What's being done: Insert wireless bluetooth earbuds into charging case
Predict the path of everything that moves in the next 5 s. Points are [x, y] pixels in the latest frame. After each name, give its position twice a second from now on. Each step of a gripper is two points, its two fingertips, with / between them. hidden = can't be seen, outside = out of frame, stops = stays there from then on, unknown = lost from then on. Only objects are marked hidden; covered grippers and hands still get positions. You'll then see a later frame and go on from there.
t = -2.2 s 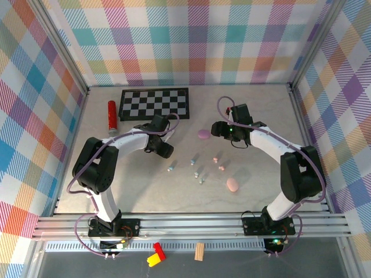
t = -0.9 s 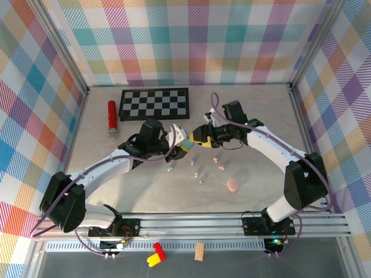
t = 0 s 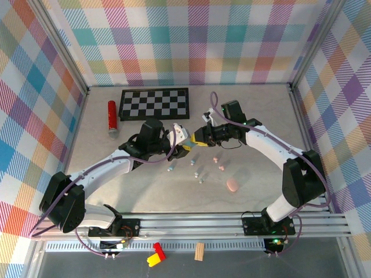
blue earbud charging case: [188, 142] [200, 130] [201, 126] [201, 124] [201, 125] [201, 125] [201, 125] [201, 125] [200, 127] [199, 138] [198, 140]
robot's left gripper: [188, 140]/[191, 148] [185, 126]/[196, 146] [187, 123]/[198, 141] [196, 119]/[203, 138] [200, 120]/[205, 134] [201, 121]/[205, 133] [203, 122]/[205, 133] [203, 124]/[205, 132] [203, 126]/[205, 133] [200, 137]/[201, 144] [200, 142]/[201, 149]
robot's right gripper: [192, 139]/[194, 140] [203, 127]/[205, 128] [207, 121]/[207, 123] [208, 118]/[207, 120] [207, 119]/[206, 121] [206, 120]/[206, 122] [206, 120]/[205, 122] [206, 120]/[205, 122] [209, 119]/[209, 126] [205, 137]/[215, 126] [199, 144]/[211, 128]

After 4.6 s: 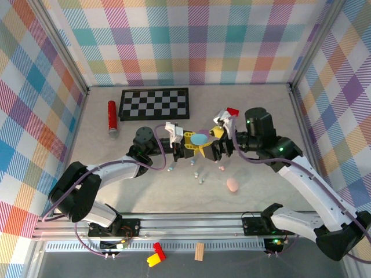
blue earbud charging case: [199, 139] [198, 141] [196, 140] [194, 140] [183, 133] [175, 129] stops
robot's left gripper: [200, 139]/[201, 146] [200, 142]/[201, 149] [200, 143]/[200, 151] [196, 142]/[197, 150] [184, 134]/[186, 141] [177, 130]/[179, 137] stops
robot's right gripper: [201, 143]/[212, 129] [200, 143]/[212, 127] [202, 132]/[217, 119] [210, 131]/[224, 119] [212, 137]/[223, 141] [191, 154]/[201, 156] [185, 156]/[195, 158] [186, 158]/[193, 160] [188, 159]/[191, 160] [185, 158]/[191, 159] [182, 153]/[189, 154]

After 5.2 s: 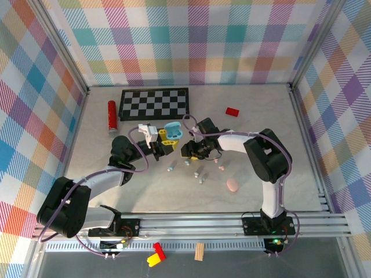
blue earbud: [187, 163] [186, 165] [185, 166] [184, 167] [184, 168] [183, 168] hidden hidden hidden hidden [177, 141]
robot's left gripper: [175, 132]/[178, 139] [175, 132]/[178, 139] [175, 133]/[178, 140] [175, 133]/[178, 140] [175, 133]/[178, 140] [175, 133]/[178, 140] [174, 132]/[177, 139] [174, 133]/[177, 139] [174, 134]/[177, 140] [176, 138]/[178, 145] [176, 140]/[178, 147]
robot's right gripper: [182, 154]/[189, 155] [182, 157]/[188, 158] [182, 160]/[186, 160] [181, 163]/[185, 163] [182, 164]/[185, 164] [184, 162]/[187, 162] [202, 149]/[205, 148] [212, 148]/[214, 148] [213, 144]/[215, 143] [196, 134]/[198, 132] [181, 135]/[182, 133]

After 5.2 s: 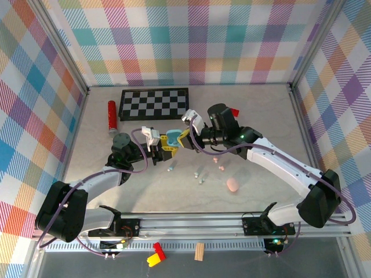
blue earbud charging case: [174, 138] [172, 135] [169, 132] [163, 124] [158, 116] [157, 113] [153, 110] [146, 107] [143, 105] stops
blue earbud: [177, 141] [175, 139] [173, 136] [167, 128] [162, 119] [161, 116] [156, 114] [151, 110] [148, 108] stops
blue earbud: [170, 169] [170, 169] [170, 169] [170, 169] [170, 169] hidden [170, 166] [169, 167] [169, 167] [176, 166] [189, 163]
robot's left gripper: [176, 140]/[178, 147] [176, 140]/[178, 147] [172, 135]/[175, 141] [163, 126]/[167, 133] [159, 116]/[164, 122] [159, 115]/[163, 120] [155, 112]/[159, 117] [145, 108]/[151, 112] stops
robot's right gripper: [180, 136]/[181, 134] [179, 137]/[181, 134] [184, 135]/[191, 127] [185, 148]/[194, 149] [165, 163]/[173, 166] [164, 165]/[171, 168] [166, 159]/[174, 161] [169, 159]/[176, 160] [166, 162]/[172, 163] [167, 162]/[170, 163] [183, 154]/[186, 154]

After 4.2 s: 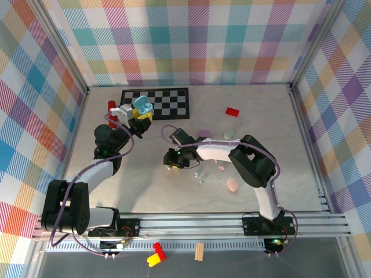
blue earbud charging case: [143, 105] [143, 106] [143, 107] [142, 108] [134, 107] [131, 106] [131, 107] [131, 108] [141, 111] [164, 115] [183, 120]
blue earbud: [148, 108] [148, 108] [147, 109] [147, 110] [139, 109] [135, 108] [135, 109] [136, 110] [145, 113] [168, 118] [187, 122]
blue earbud: [168, 167] [181, 164] [195, 162] [200, 160] hidden hidden hidden hidden hidden hidden hidden
robot's left gripper: [145, 108]/[151, 112] [145, 108]/[151, 112] [145, 108]/[150, 112] [145, 110]/[150, 114] [138, 109]/[144, 112] [133, 108]/[139, 111] [133, 110]/[139, 113] [133, 110]/[139, 113] [136, 111]/[142, 115] [163, 116]/[168, 121] [183, 122]/[187, 128]
robot's right gripper: [166, 162]/[171, 163] [169, 162]/[172, 162] [192, 152]/[195, 152] [197, 156]/[204, 154] [194, 151]/[203, 147] [195, 157]/[201, 153] [196, 157]/[200, 154] [197, 158]/[200, 156] [196, 155]/[199, 154] [197, 139]/[200, 139] [192, 127]/[194, 127]

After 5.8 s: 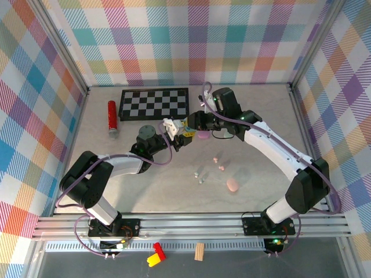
blue earbud charging case: [188, 124] [188, 123] [188, 123] [187, 124] [186, 124] [185, 123] [184, 122] [184, 124] [183, 135] [183, 143] [183, 143]
robot's left gripper: [192, 125]/[196, 131] [192, 124]/[196, 130] [192, 125]/[196, 131] [187, 122]/[191, 128] [188, 124]/[191, 131] [186, 123]/[190, 129] [186, 121]/[190, 127] [184, 118]/[191, 130] [174, 129]/[186, 146] [168, 132]/[181, 148] [167, 134]/[182, 149]
robot's right gripper: [188, 119]/[191, 119] [188, 121]/[191, 121] [187, 120]/[193, 120] [190, 115]/[195, 114] [182, 107]/[186, 106] [189, 116]/[197, 117] [187, 116]/[192, 120] [189, 117]/[190, 119] [199, 129]/[202, 131] [180, 137]/[184, 138] [196, 128]/[209, 130]

